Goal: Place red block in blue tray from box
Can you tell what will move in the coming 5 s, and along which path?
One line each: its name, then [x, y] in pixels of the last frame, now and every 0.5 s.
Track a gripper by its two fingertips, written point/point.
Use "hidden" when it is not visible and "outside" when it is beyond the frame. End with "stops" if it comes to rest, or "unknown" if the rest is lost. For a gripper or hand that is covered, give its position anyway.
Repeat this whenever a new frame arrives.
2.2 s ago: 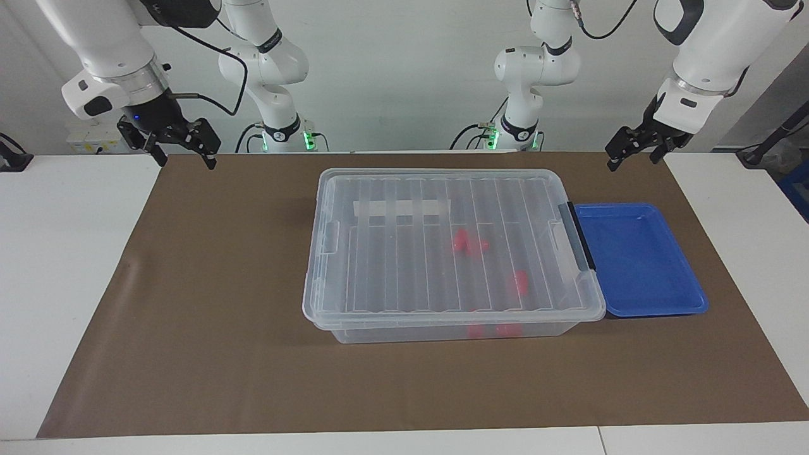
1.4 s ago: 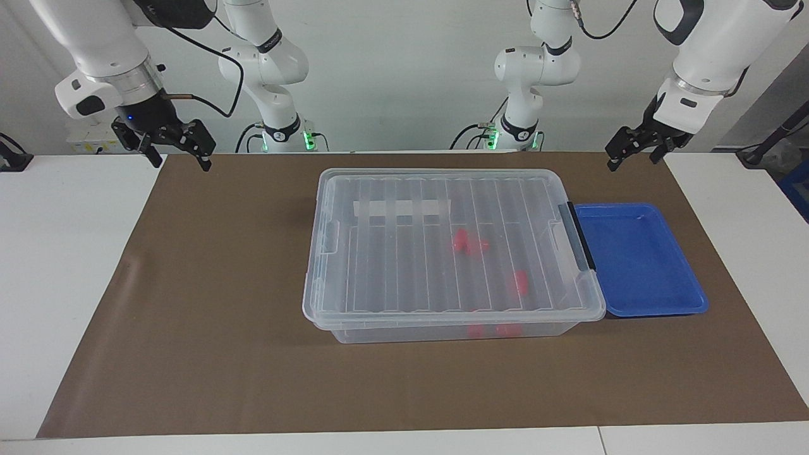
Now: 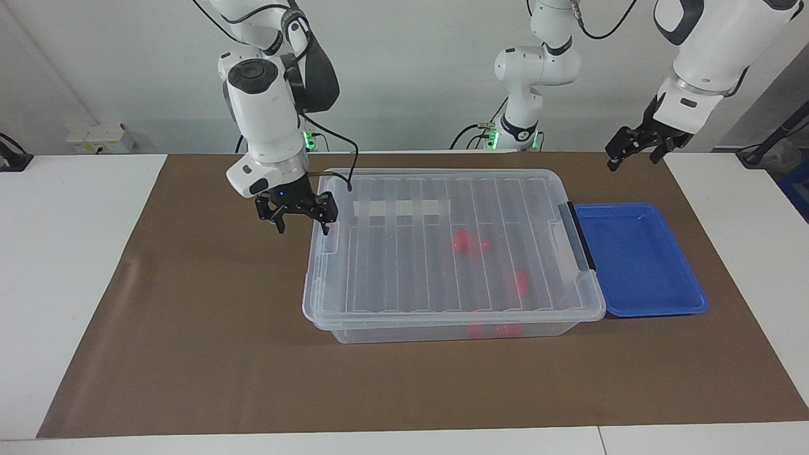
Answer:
clear plastic box lid: [447, 243] [447, 243] [447, 243] [438, 243] [423, 243] [401, 244] [383, 244] [358, 243] [342, 243] stops
robot's left gripper: [615, 167]/[654, 159] [615, 167]/[654, 159] [615, 167]/[654, 159] [615, 167]/[654, 159] [614, 167]/[653, 159] [581, 182]/[617, 171] [541, 205]/[573, 193] [525, 244]/[555, 231] [516, 257]/[546, 245] [497, 272]/[531, 265] [504, 282]/[539, 277]
robot's right gripper: [284, 232]/[324, 234] [278, 239]/[317, 242] [280, 241]/[319, 243] [276, 243]/[315, 244] [252, 248]/[293, 248] [231, 251]/[271, 251] [207, 253]/[248, 251] [187, 253]/[228, 250] [169, 253]/[211, 249] [168, 253]/[211, 248] [173, 224]/[216, 221]

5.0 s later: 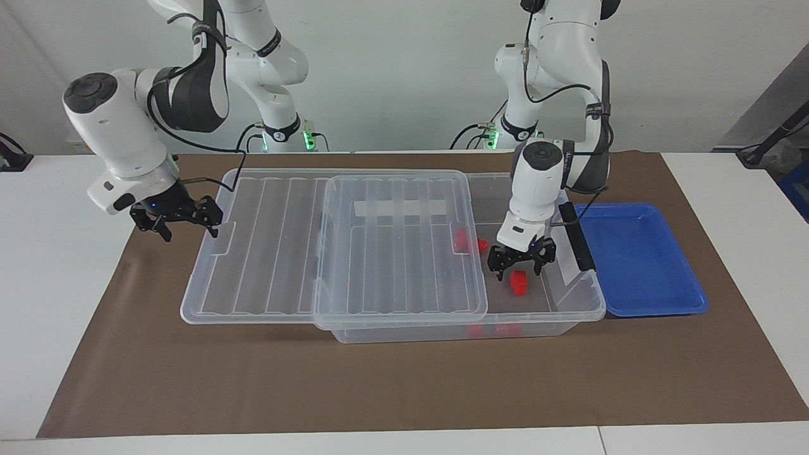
red block: [518, 282] [518, 282] [517, 283] [528, 274] [543, 243] [606, 215] [672, 217] [661, 235] [644, 250] [629, 263] [629, 263]
robot's left gripper: [505, 283]/[539, 278] [502, 290]/[534, 286] [509, 291]/[522, 290] [517, 284]/[530, 282] [535, 249]/[548, 246] [595, 215]/[611, 214] [668, 214]/[684, 214] [653, 238]/[667, 238] [628, 260]/[641, 259] [623, 267]/[635, 267] [620, 267]/[641, 266]
robot's right gripper: [173, 222]/[216, 220] [182, 187]/[228, 187] [182, 168]/[229, 169] [184, 171]/[231, 172] [184, 171]/[231, 172] [184, 169]/[230, 173] [185, 169]/[231, 173] [184, 170]/[230, 174] [196, 190]/[218, 192] [190, 233]/[190, 233] [189, 258]/[189, 258]

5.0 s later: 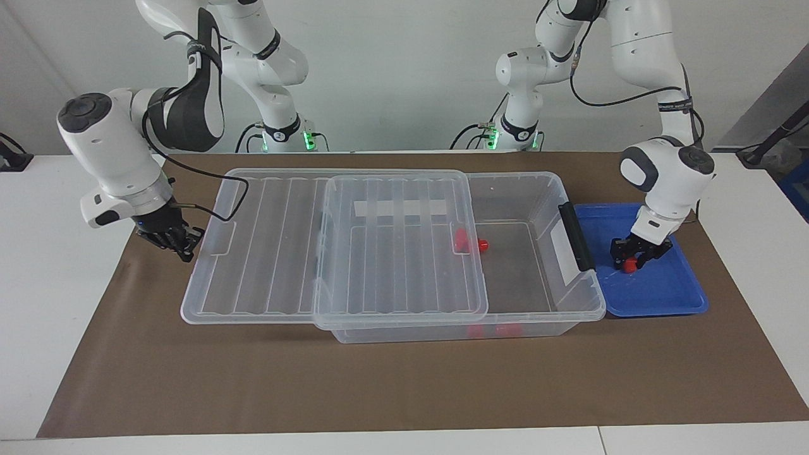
clear plastic box lid: [338, 243] [339, 243] [357, 241] [391, 241] [423, 241] [437, 241] [442, 241] stops
robot's left gripper: [620, 267]/[639, 266] [629, 248]/[664, 249] [632, 209]/[671, 209] [594, 179]/[635, 182] [597, 144]/[644, 146] [590, 153]/[636, 155] stops
robot's right gripper: [188, 258]/[189, 258] [197, 258]/[197, 258] [222, 251]/[223, 251] [258, 247]/[258, 247] [282, 242]/[282, 242] [302, 237]/[302, 237] [303, 236]/[304, 236] [305, 236]/[305, 236] [303, 234]/[303, 234] [269, 226]/[269, 226] [261, 225]/[262, 225]

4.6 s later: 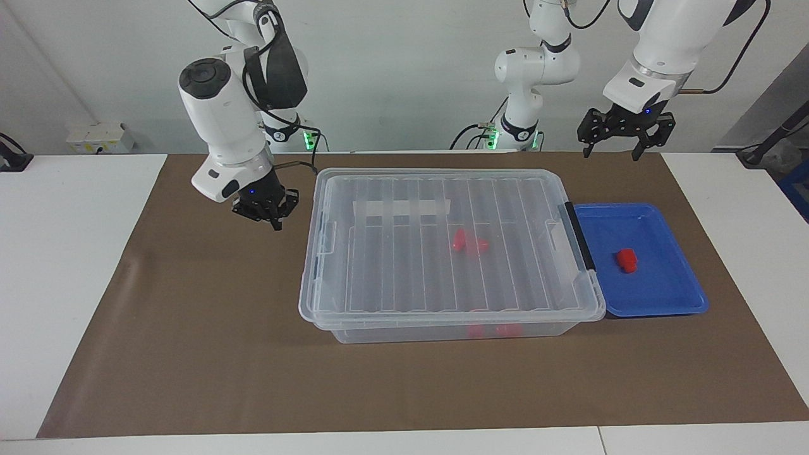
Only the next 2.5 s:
robot's right gripper: [264, 226]/[264, 226] [259, 225]/[261, 225] [211, 209]/[248, 208] [181, 176]/[228, 176] [173, 156]/[221, 158] [175, 156]/[223, 158]

